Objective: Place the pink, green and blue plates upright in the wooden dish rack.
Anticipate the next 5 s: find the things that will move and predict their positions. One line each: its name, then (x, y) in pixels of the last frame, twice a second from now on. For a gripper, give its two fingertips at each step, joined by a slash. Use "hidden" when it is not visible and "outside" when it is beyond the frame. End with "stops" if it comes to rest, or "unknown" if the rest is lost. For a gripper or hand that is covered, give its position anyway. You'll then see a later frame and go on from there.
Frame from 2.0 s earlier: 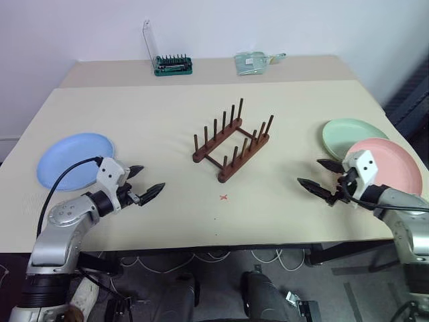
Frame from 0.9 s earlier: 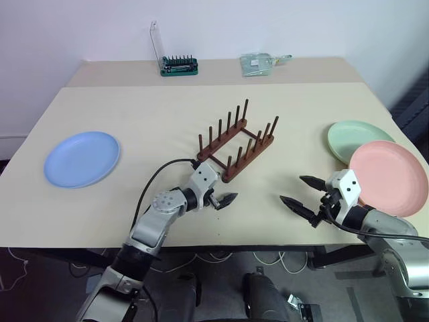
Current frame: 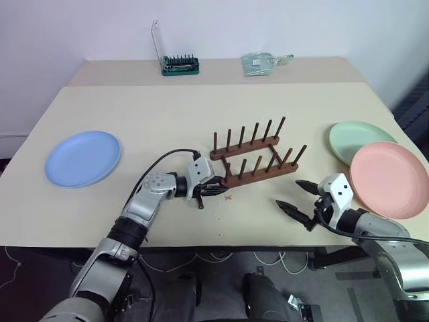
wooden dish rack: (255, 156) (249, 156) (250, 150) (249, 143) (251, 140) stops
pink plate: (389, 178) (381, 175) (381, 175) (381, 175) (386, 176) (367, 151) (335, 111) (302, 70) (287, 84) (289, 96) (289, 108)
left gripper: (226, 179)/(229, 188) (208, 184)/(213, 198) (224, 180)/(227, 183) (217, 172)/(221, 175) (242, 189)/(244, 193) (249, 193)/(251, 198) (249, 191)/(251, 196) (249, 190)/(251, 194) (247, 188)/(249, 193) stops
right gripper: (295, 181)/(275, 200) (290, 188)/(282, 195) (278, 169)/(273, 172) (279, 167)/(274, 171) (345, 178)/(321, 192) (352, 163)/(328, 175) (328, 123)/(310, 131) (304, 83)/(292, 88) (297, 88)/(286, 92) (302, 95)/(293, 98) (306, 98)/(298, 100)

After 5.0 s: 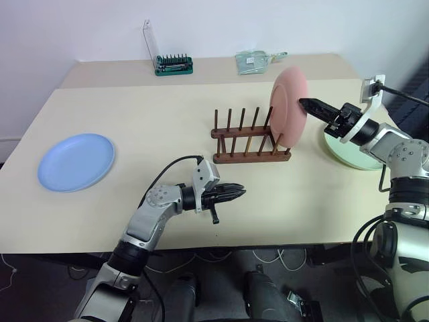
green plate: (360, 144) (362, 144) (360, 142) (361, 124) (326, 32) (271, 64) (261, 91) (259, 106) (259, 115) stops
blue plate: (76, 163) (76, 163) (76, 163) (76, 163) (76, 163) (76, 163) (76, 163) (76, 163) (74, 164) (75, 162) (90, 142)
left gripper: (245, 187)/(247, 191) (244, 186)/(246, 191) (247, 186)/(249, 191) (246, 186)/(248, 190) (247, 185)/(249, 189) (246, 184)/(248, 189) (245, 182)/(247, 187) (243, 179)/(245, 184) (203, 142)/(218, 156) (38, 150)/(47, 168) (65, 157)/(67, 164)
right gripper: (306, 98)/(298, 100) (345, 101)/(329, 109) (355, 153)/(335, 166) (348, 136)/(340, 141) (334, 42)/(316, 46) (284, 64)/(270, 66) (278, 72)/(262, 76) (285, 64)/(262, 73) (282, 50)/(255, 78) (237, 72)/(218, 108) (229, 80)/(214, 116)

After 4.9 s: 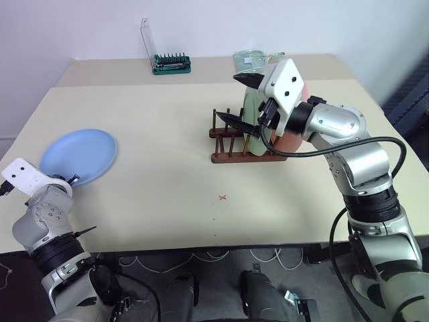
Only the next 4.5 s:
blue plate: (78, 158) (140, 81) (190, 56) (198, 57) (189, 50) (202, 68) (214, 95) (218, 109) (224, 114) (228, 115)
left gripper: (56, 175)/(58, 182) (100, 82)/(101, 90) (143, 48)/(140, 55) (125, 49)/(144, 39) (50, 77)/(76, 66) (162, 145)/(182, 159) (177, 157)/(194, 172) (182, 159)/(199, 176) stops
right gripper: (233, 76)/(216, 113) (212, 93)/(205, 131) (200, 98)/(200, 128) (198, 106)/(201, 118) (188, 93)/(186, 98) (207, 75)/(194, 78) (217, 90)/(207, 91) (224, 90)/(206, 95) (269, 91)/(246, 108) (312, 116)/(290, 139)

